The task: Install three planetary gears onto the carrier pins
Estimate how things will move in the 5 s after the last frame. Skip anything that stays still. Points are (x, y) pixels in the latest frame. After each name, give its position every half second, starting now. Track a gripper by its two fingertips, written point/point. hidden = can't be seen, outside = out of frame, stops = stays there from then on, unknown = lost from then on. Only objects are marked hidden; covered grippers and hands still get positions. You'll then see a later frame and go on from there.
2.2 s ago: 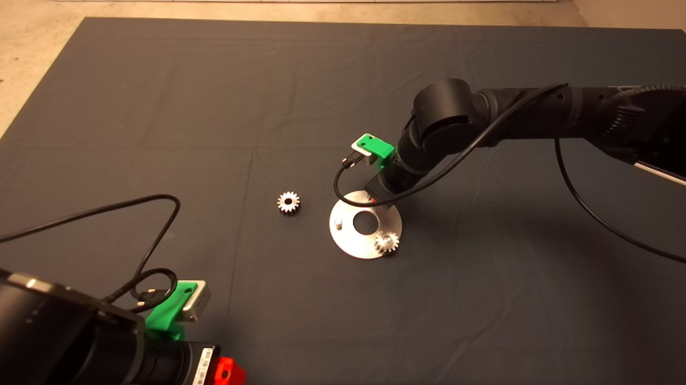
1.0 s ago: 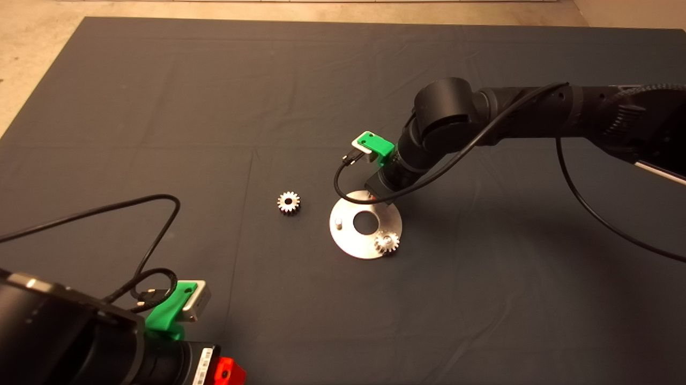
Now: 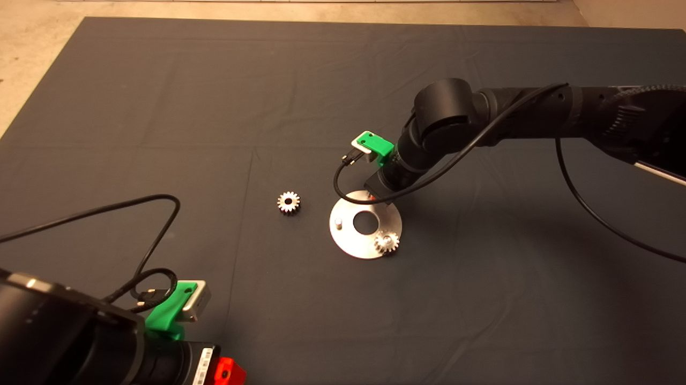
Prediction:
robot's right gripper: (375, 197)/(385, 188) (374, 194)/(384, 185) (374, 194)/(384, 185) (374, 194)/(384, 185) (374, 199)/(383, 190) (373, 199)/(383, 190) (373, 200)/(383, 190) (372, 203)/(386, 190) (375, 203)/(391, 189) (380, 195)/(396, 180) (465, 204)/(480, 186)

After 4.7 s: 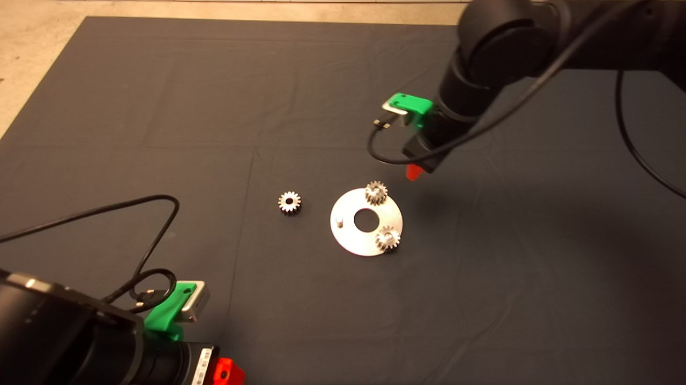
robot's left gripper: (168, 380)/(235, 380) (169, 378)/(236, 379) (181, 347)/(241, 360) (219, 291)/(269, 308) (243, 261)/(288, 280) (238, 257)/(283, 277) (230, 237)/(274, 259) (234, 212)/(277, 237) (249, 188)/(289, 216) (250, 174)/(291, 201) (257, 168)/(298, 195)
robot's right gripper: (407, 176)/(423, 160) (538, 249)/(551, 227) (635, 328)/(645, 298) outside/(647, 372) outside outside outside outside outside outside outside

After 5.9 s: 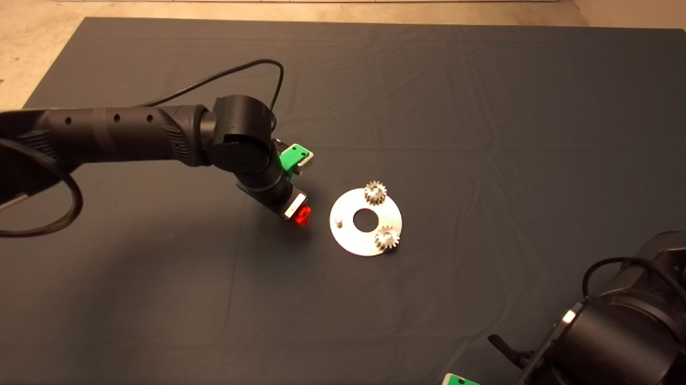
robot's left gripper: (263, 196)/(302, 220) (266, 199)/(304, 222) (269, 193)/(306, 213) (272, 197)/(309, 218) (274, 198)/(305, 215) (277, 198)/(304, 213) (278, 190)/(302, 204) stops

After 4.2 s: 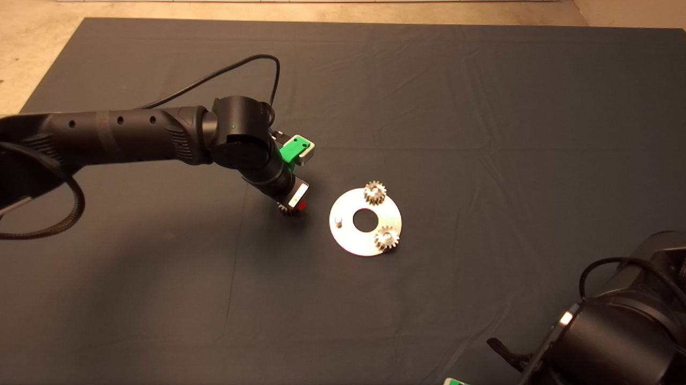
robot's left gripper: (276, 191)/(300, 205) (275, 191)/(299, 204) (275, 199)/(299, 213) (277, 202)/(299, 214) (280, 203)/(298, 213) (282, 204)/(297, 211) (282, 204)/(296, 211) (283, 204)/(295, 210) (283, 206)/(293, 212) (277, 208)/(287, 213) (298, 212)/(308, 218)

